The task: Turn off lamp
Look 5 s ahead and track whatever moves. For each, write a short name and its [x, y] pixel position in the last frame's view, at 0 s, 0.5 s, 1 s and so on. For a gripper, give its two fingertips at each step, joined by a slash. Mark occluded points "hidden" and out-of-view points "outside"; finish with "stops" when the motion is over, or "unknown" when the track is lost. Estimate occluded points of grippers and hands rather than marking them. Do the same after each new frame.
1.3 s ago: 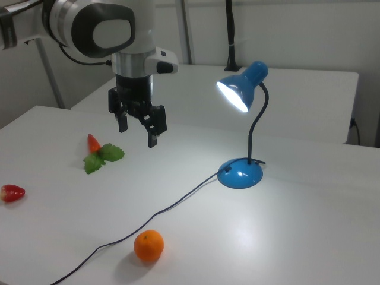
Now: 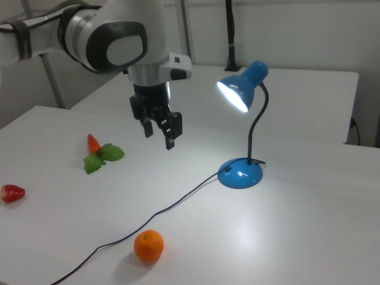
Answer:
gripper: [171, 147]/[150, 135] [175, 139]/[174, 138] [187, 140]/[187, 140] [203, 145]/[203, 145] [216, 156]/[216, 156] [224, 159]/[224, 159] [225, 164]/[225, 164] [228, 169]/[228, 169] stops

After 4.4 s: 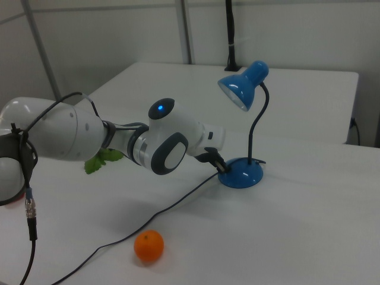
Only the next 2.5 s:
gripper: [228, 170]/[228, 169] [228, 170]/[228, 170] [218, 163]/[218, 163] [177, 159]/[177, 159] [148, 150]/[133, 144] [145, 151]/[117, 138]

